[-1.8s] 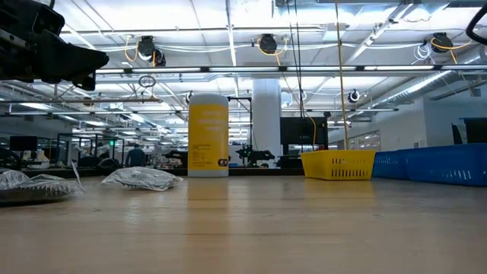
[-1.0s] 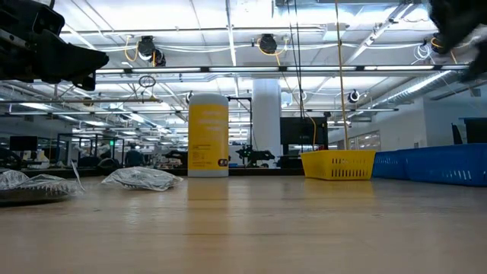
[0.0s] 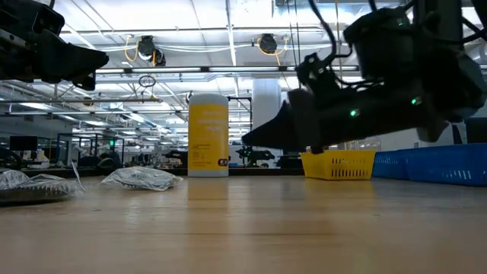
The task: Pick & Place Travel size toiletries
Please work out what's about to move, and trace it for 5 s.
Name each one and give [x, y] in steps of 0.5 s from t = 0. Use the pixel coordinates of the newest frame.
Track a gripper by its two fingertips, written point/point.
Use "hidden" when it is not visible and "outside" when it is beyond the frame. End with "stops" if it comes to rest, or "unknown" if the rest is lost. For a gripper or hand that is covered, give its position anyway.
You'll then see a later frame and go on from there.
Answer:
plastic-wrapped oval hairbrush: [142, 179] [142, 179] [142, 179] [142, 179] [142, 179] [150, 178] [175, 165] [205, 149] [233, 145] [280, 113] [356, 115]
robot's left gripper: [107, 58]/[105, 57] [107, 56]/[105, 54] [117, 39]/[116, 36] [134, 87]/[131, 85] [145, 142]/[127, 147] [144, 186]/[131, 195] [161, 162]/[160, 162] [203, 111]/[203, 111] [217, 112]/[217, 112] [209, 99]/[205, 95] [192, 128]/[191, 123]
robot's right gripper: [251, 137]/[260, 140] [245, 163]/[255, 163] [245, 164]/[255, 164] [247, 171]/[257, 170] [247, 173]/[258, 172] [248, 176]/[259, 175] [249, 176]/[260, 175] [238, 147]/[245, 143] [219, 150]/[224, 148] [273, 111]/[274, 112] [356, 109]/[358, 109]

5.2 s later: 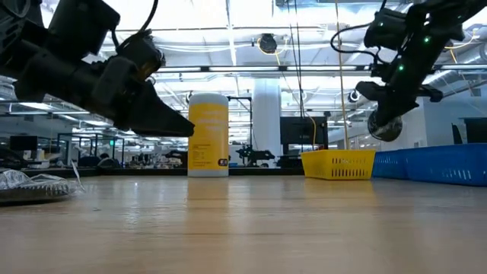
plastic-wrapped oval hairbrush: [385, 126] [387, 134] [390, 143] hidden hidden hidden hidden hidden hidden hidden hidden
plastic-wrapped oval hairbrush: [32, 188] [32, 188] [32, 188] [32, 188] [32, 188] [32, 188] [32, 188] [33, 188] [35, 188] [38, 188] [97, 179]
robot's left gripper: [194, 130]/[194, 127] [194, 132]/[193, 130] [194, 132]/[192, 129] [195, 132]/[193, 130] [195, 133]/[194, 130] [195, 133]/[194, 129] [195, 133]/[194, 129] [173, 115]/[160, 116] [95, 141]/[67, 141] [82, 183]/[62, 184] [172, 119]/[172, 119]
robot's right gripper: [380, 119]/[384, 119] [383, 129]/[388, 129] [383, 131]/[394, 132] [398, 126]/[404, 125] [391, 148]/[391, 148] [394, 143]/[394, 143] [387, 137]/[387, 137] [330, 87]/[330, 87] [322, 116]/[322, 116] stops

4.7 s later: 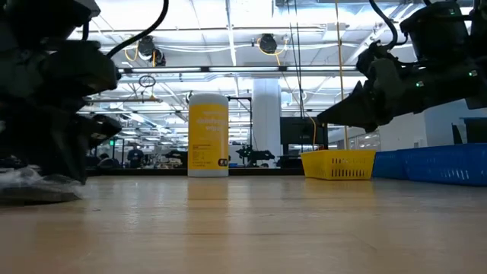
plastic-wrapped oval hairbrush: [39, 188] [135, 174] [232, 159] [279, 138] [325, 116] [363, 107] [386, 117] [410, 127] [406, 140] hidden hidden
robot's left gripper: [84, 182]/[78, 183] [205, 92]/[205, 92] [243, 105]/[243, 105] [246, 99]/[246, 98] [195, 106]/[196, 106] [195, 130]/[196, 130] [195, 139]/[196, 139] stops
robot's right gripper: [319, 116]/[319, 116] [310, 109]/[310, 114] [270, 113]/[271, 120] [249, 127]/[250, 131] [284, 121]/[284, 121] [373, 97]/[371, 96] [398, 116]/[396, 116] [405, 106]/[403, 106] [402, 126]/[400, 125] [395, 125]/[390, 122] [394, 128]/[396, 126]

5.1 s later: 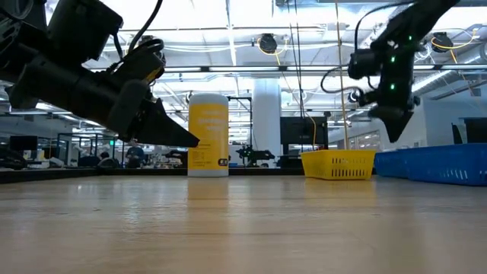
robot's left gripper: [197, 140]/[198, 141] [197, 140]/[198, 140] [197, 141]/[198, 140] [197, 141]/[198, 141] [197, 141]/[198, 141] [197, 141]/[198, 141] [199, 141]/[200, 141] [199, 141]/[201, 141] [198, 141]/[199, 141] [144, 108]/[144, 108] [131, 105]/[131, 105]
robot's right gripper: [395, 135]/[397, 134] [405, 144]/[406, 144] [404, 152]/[404, 152] [394, 153]/[394, 153] [378, 122]/[378, 122] [353, 60]/[353, 60] [369, 51]/[369, 51] [374, 84]/[374, 84] [384, 106]/[383, 106] stops

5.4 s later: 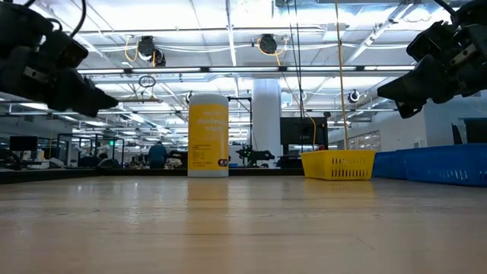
robot's left gripper: [116, 104]/[116, 104] [118, 101]/[118, 101] [117, 86]/[116, 86] [117, 73]/[116, 72] [116, 70]/[114, 69] [117, 68]/[116, 67] stops
robot's right gripper: [383, 105]/[383, 106] [383, 105]/[383, 105] [383, 105]/[383, 105] [383, 106]/[383, 106] [383, 105]/[383, 106] [383, 105]/[383, 106] [383, 105]/[383, 106] [389, 73]/[389, 74] stops

